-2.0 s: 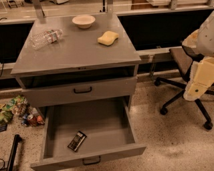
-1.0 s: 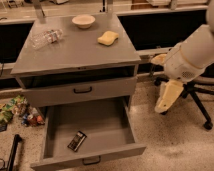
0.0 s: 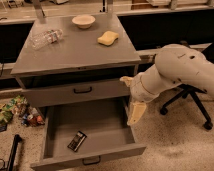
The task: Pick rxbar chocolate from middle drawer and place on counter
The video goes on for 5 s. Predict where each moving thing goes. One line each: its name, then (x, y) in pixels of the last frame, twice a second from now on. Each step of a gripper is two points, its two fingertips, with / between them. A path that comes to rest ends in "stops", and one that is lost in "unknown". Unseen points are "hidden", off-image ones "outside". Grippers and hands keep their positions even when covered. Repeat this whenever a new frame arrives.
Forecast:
robot gripper with yellow fingers: (120, 79)/(129, 125) (105, 90)/(118, 131) (88, 101)/(107, 135) (77, 107)/(101, 137) (75, 108)/(99, 136) (68, 113)/(92, 136) (61, 117)/(86, 136) (60, 120)/(83, 139) (61, 126)/(81, 145) (62, 126)/(81, 145) (62, 128)/(83, 146)

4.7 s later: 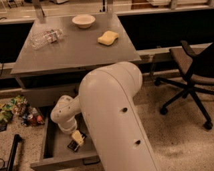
robot gripper with yellow fingers: (62, 127)/(82, 145) (62, 129)/(84, 146) (63, 131)/(87, 147) (64, 132)/(90, 148) (65, 132)/(90, 148) (64, 133)/(90, 149) (66, 134)/(90, 148) (70, 137)/(88, 147) (77, 139)/(85, 144) (75, 139)/(82, 144) (72, 137)/(79, 143)

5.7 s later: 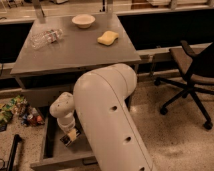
black rxbar chocolate bar: (71, 137) (71, 134) (74, 133) (77, 131) (80, 129) (76, 129) (77, 120) (79, 107) (81, 94) (83, 93) (84, 91)
robot gripper with yellow fingers: (68, 134)/(73, 141) (69, 132)/(74, 139) (71, 129)/(76, 138) (74, 125)/(79, 137) (77, 122)/(82, 136) (73, 122)/(78, 136) (73, 113)/(77, 127) (74, 100)/(77, 114) (76, 87)/(77, 101) (77, 85)/(79, 100) (79, 83)/(81, 99)

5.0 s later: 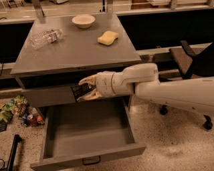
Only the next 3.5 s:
black rxbar chocolate bar: (84, 91) (81, 76) (81, 64) (83, 55) (84, 46) (81, 42) (79, 39) (77, 46)
robot gripper with yellow fingers: (79, 83)/(81, 99) (76, 68)/(79, 84) (76, 56)/(82, 73) (78, 47)/(86, 63) (79, 39)/(88, 53) (76, 35)/(85, 49) (75, 32)/(83, 46) (69, 22)/(84, 49)

